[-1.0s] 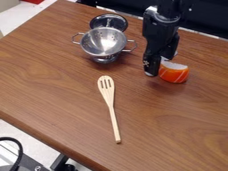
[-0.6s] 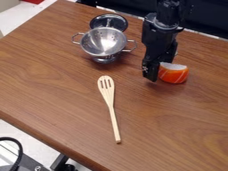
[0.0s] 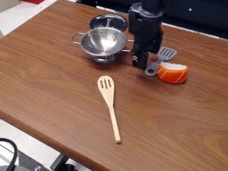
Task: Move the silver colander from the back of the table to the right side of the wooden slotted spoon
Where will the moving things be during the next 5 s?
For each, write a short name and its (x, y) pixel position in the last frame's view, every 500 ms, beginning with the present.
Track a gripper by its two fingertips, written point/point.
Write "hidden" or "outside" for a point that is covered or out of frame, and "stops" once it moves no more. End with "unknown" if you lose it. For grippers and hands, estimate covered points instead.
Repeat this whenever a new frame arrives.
silver colander: (104, 45) (104, 45) (104, 45) (104, 45) (105, 45) (108, 45) (113, 45) (114, 42) (112, 44) (110, 46) (131, 69)
black robot gripper: (141, 69)/(155, 53) (119, 53)/(133, 39) (105, 52)/(119, 38) (103, 58)/(116, 44) (105, 66)/(117, 50) (107, 69)/(116, 53) (107, 64)/(111, 54) (108, 57)/(112, 48) (102, 58)/(106, 48) (97, 59)/(101, 48) (112, 83)/(118, 72)

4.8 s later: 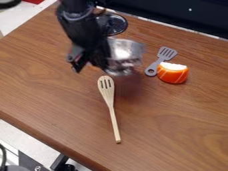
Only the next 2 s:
silver colander: (119, 56) (149, 89) (165, 104) (170, 108) (169, 107)
black robot gripper: (103, 69)/(108, 57) (127, 104)/(134, 94) (144, 123)/(152, 113) (144, 132)/(160, 114) (137, 128)/(159, 102)

